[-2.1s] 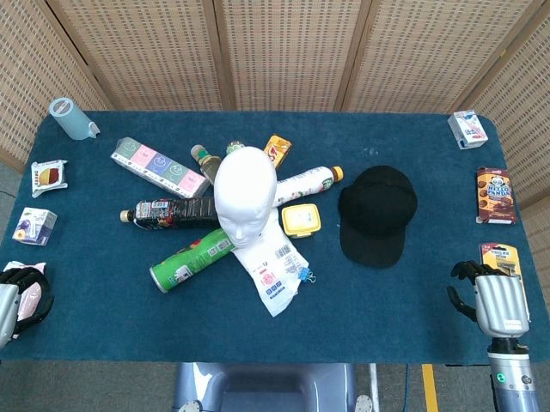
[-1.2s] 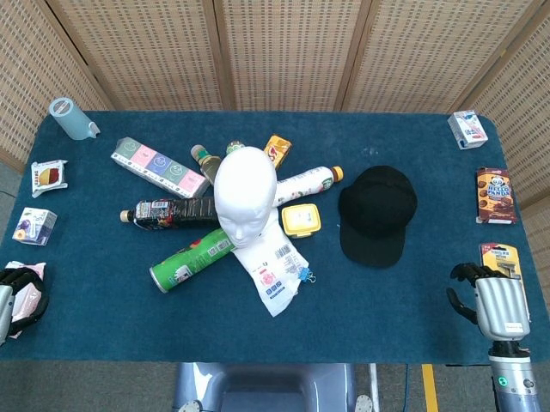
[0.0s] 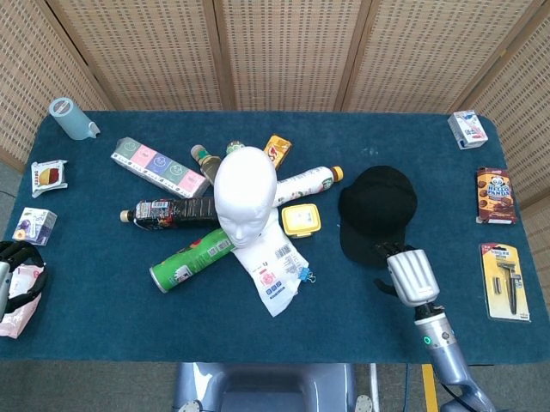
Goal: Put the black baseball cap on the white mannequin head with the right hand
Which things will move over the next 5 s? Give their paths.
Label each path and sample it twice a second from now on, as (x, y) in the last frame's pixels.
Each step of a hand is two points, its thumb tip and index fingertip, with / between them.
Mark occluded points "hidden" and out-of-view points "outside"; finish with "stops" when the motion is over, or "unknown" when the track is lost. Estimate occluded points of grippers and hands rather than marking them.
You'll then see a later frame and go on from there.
black baseball cap: (376, 215) (376, 215) (376, 215) (377, 211) (381, 201) (383, 184) (380, 173) (380, 168) (383, 159) (383, 143) (377, 130)
left robot hand: (45, 273)/(42, 264) (41, 274)/(37, 267) (35, 276)/(31, 269) (34, 277)/(30, 270) (34, 278)/(29, 271) (26, 281)/(22, 274) (20, 284)/(15, 277) (14, 287)/(9, 280) (18, 288)/(13, 281) (25, 287)/(21, 280) (33, 286)/(29, 279)
right robot hand: (376, 281)/(376, 247) (367, 270)/(366, 242) (362, 260)/(361, 238) (368, 252)/(367, 234) (377, 238)/(377, 225) (383, 216)/(383, 203) (377, 201)/(376, 189) (372, 193)/(370, 181) (379, 186)/(378, 174) (385, 179)/(387, 167) (381, 178)/(388, 165)

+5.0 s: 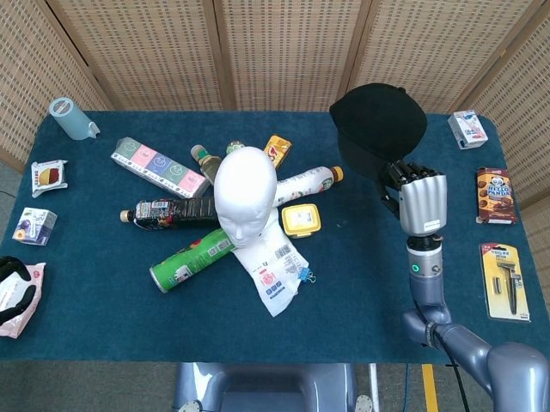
black baseball cap: (377, 130) (346, 127) (293, 140) (249, 156) (246, 161) (243, 175) (240, 186) (242, 193) (246, 198) stops
left robot hand: (33, 286)/(29, 279) (35, 287)/(31, 280) (31, 290)/(27, 283) (22, 293)/(16, 287) (20, 294)/(15, 288) (22, 295)/(18, 288) (22, 297)/(18, 290) (22, 297)/(18, 291) (22, 297)/(17, 290) (24, 296)/(20, 289) (25, 294)/(22, 288)
right robot hand: (381, 178)/(388, 165) (356, 189)/(364, 176) (310, 207)/(313, 194) (265, 217)/(261, 205) (251, 217)/(247, 206) (245, 234)/(242, 223) (240, 244)/(237, 235) (239, 249)/(235, 240) (242, 250)/(236, 241) (247, 249)/(232, 232) (284, 247)/(261, 218)

